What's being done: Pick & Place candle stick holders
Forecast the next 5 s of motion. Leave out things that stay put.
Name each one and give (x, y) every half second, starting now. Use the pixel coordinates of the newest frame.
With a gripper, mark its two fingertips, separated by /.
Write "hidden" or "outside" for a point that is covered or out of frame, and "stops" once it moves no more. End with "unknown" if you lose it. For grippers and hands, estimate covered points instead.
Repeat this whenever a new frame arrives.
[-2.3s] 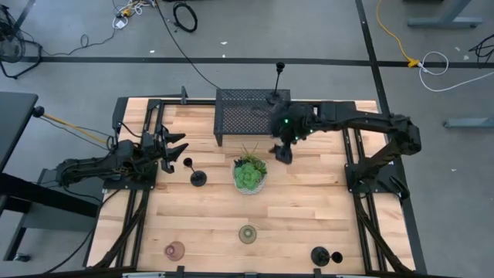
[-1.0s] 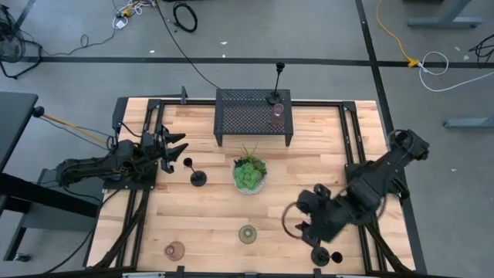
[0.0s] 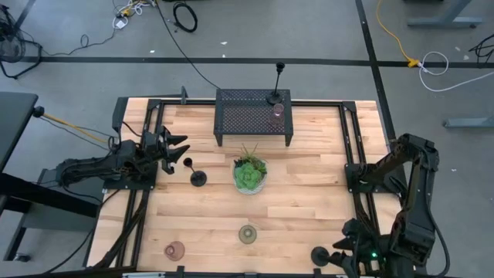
robot's right gripper: (328, 259)/(333, 246) (335, 263)/(342, 253) (333, 275)/(341, 266) (329, 271)/(336, 263) (327, 272)/(334, 263) (326, 274)/(332, 265) (329, 269)/(333, 259) (341, 275)/(342, 264) outside/(340, 272) outside/(341, 276) (339, 264)/(341, 257)

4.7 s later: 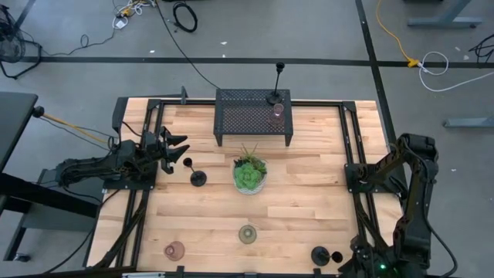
robot's right gripper: outside/(341, 273) (340, 253)/(343, 246) (332, 240)/(336, 235) (325, 236)/(331, 234) (328, 239)/(336, 240) (324, 246)/(331, 249) (326, 250)/(334, 254) (322, 254)/(330, 258) (323, 257)/(332, 261) (324, 258)/(333, 263) (325, 264)/(334, 268)

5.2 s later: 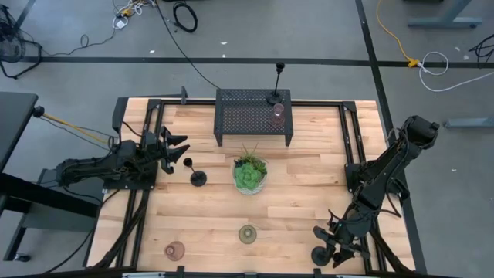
black metal candlestick holder: (326, 256) (327, 256) (320, 259) (303, 240) (287, 222) (283, 208) (278, 187) (276, 175) (276, 166) stops
robot's right gripper: (326, 264)/(333, 267) (329, 266)/(330, 266) (324, 265)/(325, 266) (304, 246)/(305, 246) (292, 222)/(293, 223) (296, 205)/(297, 206) (284, 184)/(285, 185) (280, 165)/(281, 165) (281, 161)/(282, 163) stops

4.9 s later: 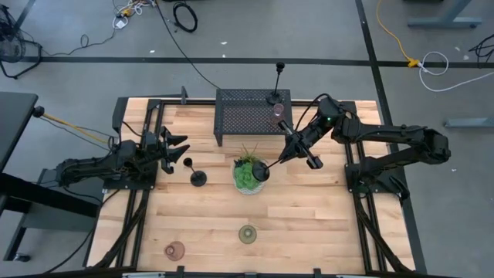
robot's left gripper: (188, 137)/(189, 145) (188, 137)/(189, 145) (188, 137)/(189, 145) (183, 135)/(182, 143) (214, 140)/(213, 149) (252, 146)/(250, 155) (275, 148)/(274, 158) (283, 152)/(281, 162) stops

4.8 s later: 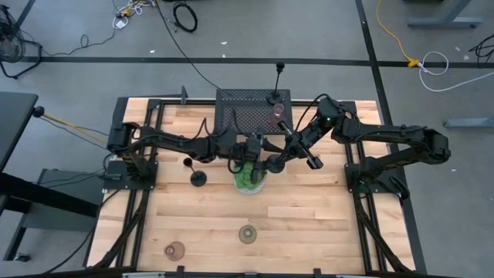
black metal candlestick holder: (283, 158) (283, 158) (282, 158) (282, 160) (282, 160) (282, 160) (279, 164) (273, 165) (251, 147) (244, 121) (234, 99)
robot's left gripper: (286, 152)/(284, 163) (287, 156)/(286, 167) (287, 160)/(287, 161) (287, 163)/(287, 163) (287, 163)/(287, 163) (287, 163)/(287, 163) (287, 164)/(287, 164) (279, 169)/(279, 170) (253, 148)/(253, 148) (247, 118)/(247, 118) (239, 97)/(239, 98)
robot's right gripper: (279, 160)/(280, 162) (279, 160)/(280, 162) (279, 160)/(280, 162) (279, 160)/(280, 163) (279, 160)/(280, 162) (279, 160)/(280, 162) (284, 161)/(287, 167) (290, 163)/(294, 172) (297, 167)/(287, 167) (283, 160)/(273, 152) (273, 151)/(267, 144)

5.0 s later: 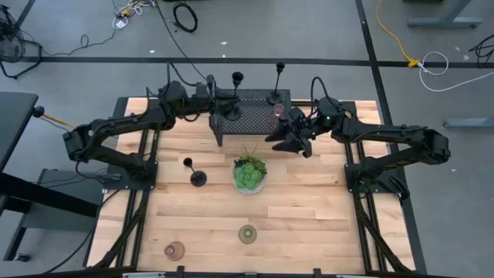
black metal candlestick holder: (233, 97) (246, 93) (249, 86) (252, 85) (254, 80) (255, 82) (255, 84) (254, 84) stops
robot's left gripper: (239, 97)/(239, 98) (251, 94)/(251, 94) (253, 86)/(254, 86) (258, 84)/(258, 84) (258, 80)/(258, 80) (258, 82)/(258, 82) (259, 82)/(259, 83) (258, 82)/(259, 84) (260, 83)/(261, 87) (261, 84)/(263, 90) (260, 84)/(261, 92)
robot's right gripper: (272, 149)/(266, 142) (264, 129)/(263, 122) stops

